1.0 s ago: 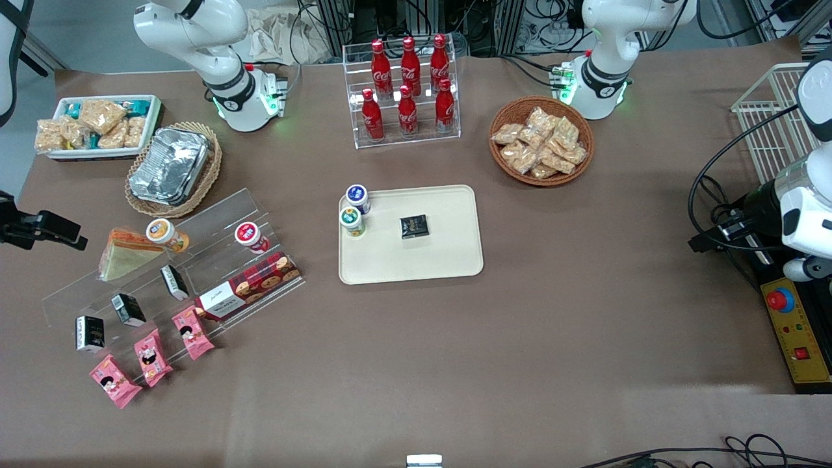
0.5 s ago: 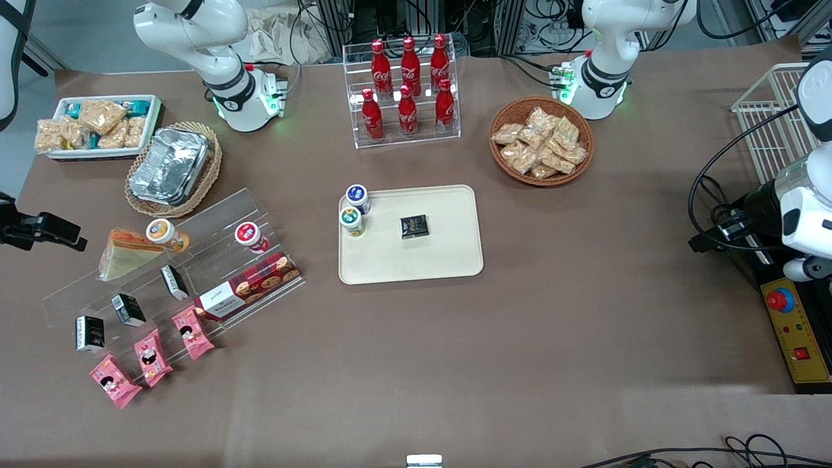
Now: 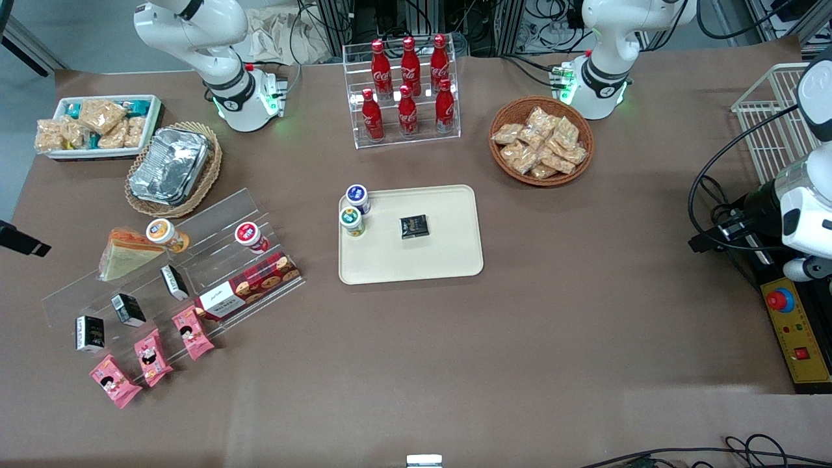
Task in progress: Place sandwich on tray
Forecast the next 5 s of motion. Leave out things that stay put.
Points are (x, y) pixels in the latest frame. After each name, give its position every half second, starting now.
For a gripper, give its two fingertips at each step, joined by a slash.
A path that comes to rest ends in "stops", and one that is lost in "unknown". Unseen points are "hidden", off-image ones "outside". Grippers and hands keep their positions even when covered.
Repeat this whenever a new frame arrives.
wrapped triangular sandwich: (126, 252) (126, 252) (126, 252) (126, 252) (126, 252) (126, 252) (125, 252) (101, 242) (127, 236) (233, 244) (338, 243)
gripper: (10, 231)/(48, 250) (22, 219)/(32, 258) (46, 240)/(47, 280) (75, 245)/(76, 282) (105, 236)/(106, 270) (127, 233)/(128, 264) (133, 242)/(135, 256) (99, 232)/(102, 241) (119, 226)/(122, 235) (237, 235)/(239, 245) (354, 238)/(356, 247)

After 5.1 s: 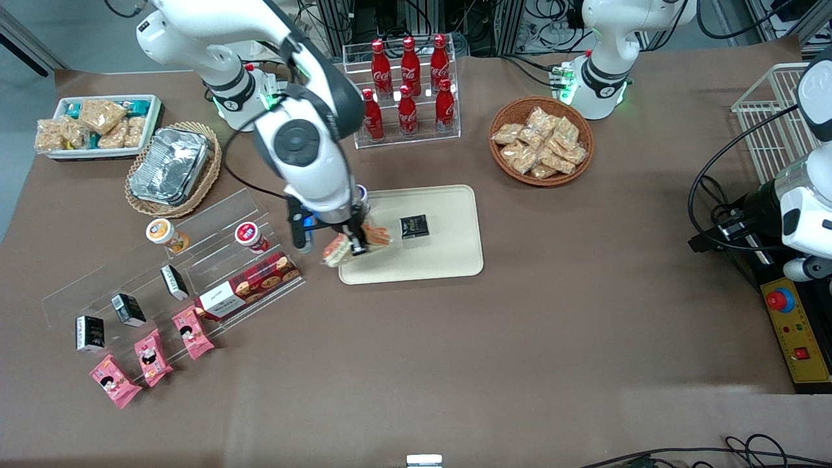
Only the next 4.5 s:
wrapped triangular sandwich: (354, 243) (388, 246) (392, 249) stops
gripper: (363, 238)/(365, 247) (399, 241)/(400, 249) (402, 247)/(402, 254) (404, 246)/(404, 266) (396, 236)/(399, 267) (370, 218)/(382, 252) (289, 190)/(322, 216) (180, 189)/(227, 198) (68, 218)/(121, 214) (64, 223)/(115, 223)

